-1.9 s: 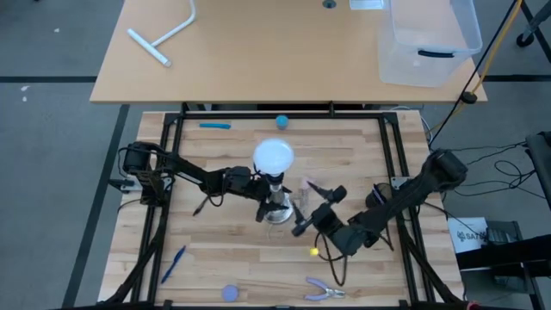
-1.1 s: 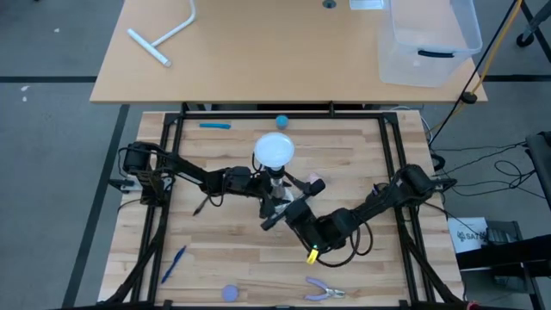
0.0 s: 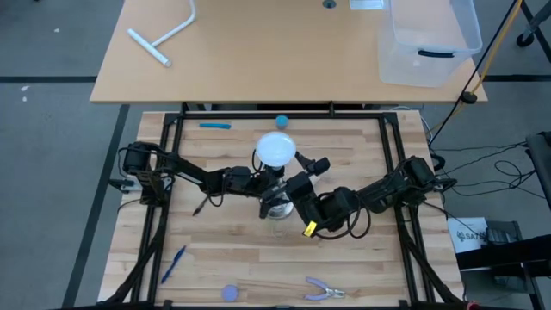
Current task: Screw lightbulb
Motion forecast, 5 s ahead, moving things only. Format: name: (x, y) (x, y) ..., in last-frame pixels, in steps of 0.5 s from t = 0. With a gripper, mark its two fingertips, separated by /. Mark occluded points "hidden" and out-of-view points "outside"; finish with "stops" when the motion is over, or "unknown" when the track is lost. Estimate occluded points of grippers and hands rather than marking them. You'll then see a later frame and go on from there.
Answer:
robot's right gripper: (268, 156)/(289, 145) (270, 158)/(281, 152) (267, 160)/(279, 152) (265, 161)/(277, 152) (265, 162)/(282, 150) (264, 165)/(281, 152) (273, 171)/(290, 157) (293, 177)/(304, 160) (276, 174)/(287, 156) (269, 170)/(279, 153) (268, 166)/(273, 156)

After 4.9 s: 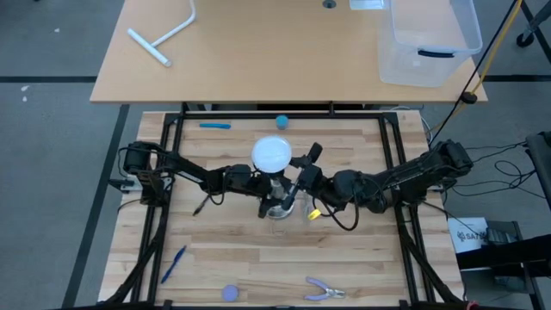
robot's right gripper: (268, 165)/(274, 155) (272, 167)/(276, 156) (271, 170)/(272, 157) (276, 187)/(275, 166) (276, 185)/(282, 163) (275, 174)/(289, 157) (262, 169)/(277, 153) (265, 166)/(273, 156) (265, 166)/(272, 153) (266, 169)/(268, 155) (267, 172)/(266, 157)

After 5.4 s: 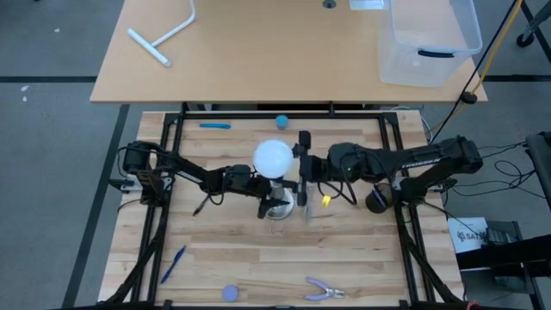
robot's right gripper: (269, 178)/(270, 158) (274, 183)/(278, 162) (264, 174)/(270, 155) (264, 168)/(269, 153) (266, 168)/(274, 149) (269, 173)/(279, 151) (269, 169)/(282, 149) (275, 169)/(289, 150) (279, 170)/(294, 152) (282, 168)/(299, 151) (278, 183)/(294, 164)

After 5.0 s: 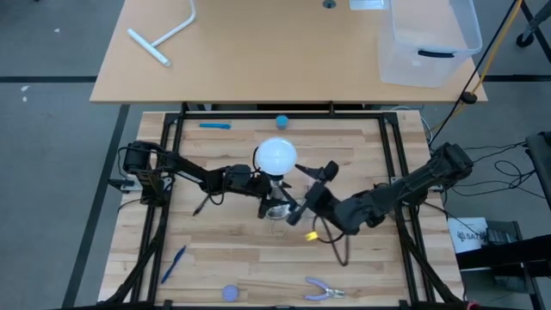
robot's right gripper: (278, 183)/(294, 164) (266, 175)/(284, 159) (266, 163)/(279, 152) (268, 162)/(277, 153) (266, 163)/(275, 154) (267, 163)/(278, 152) (270, 167)/(282, 157) (274, 170)/(286, 160) (278, 169)/(290, 160) (281, 167)/(293, 158) (281, 164)/(293, 155)

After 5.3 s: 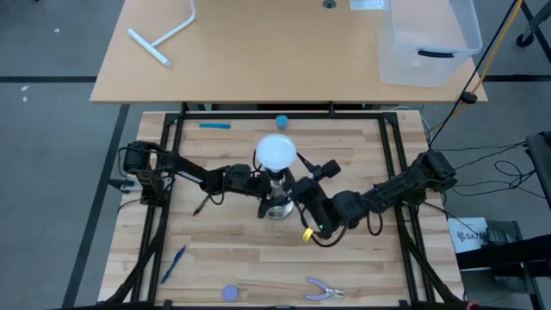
robot's right gripper: (284, 162)/(296, 154) (287, 165)/(299, 157) (282, 178)/(294, 167) (277, 171)/(289, 161) (279, 167)/(291, 158) (287, 162)/(300, 154) (284, 173)/(296, 164) (275, 169)/(287, 159) (280, 167)/(292, 157) (284, 175)/(296, 165) (268, 177)/(282, 164)

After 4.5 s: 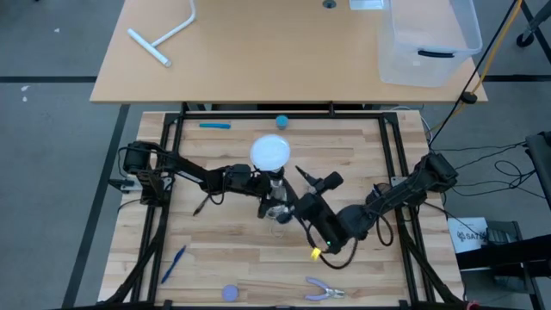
robot's right gripper: (284, 175)/(296, 165) (268, 177)/(282, 164) (262, 164)/(278, 150) (264, 157)/(273, 149) (265, 157)/(275, 148) (268, 162)/(284, 149) (274, 168)/(288, 157) (281, 168)/(296, 158) (282, 163)/(298, 153) (287, 179)/(301, 167) (272, 175)/(286, 163)

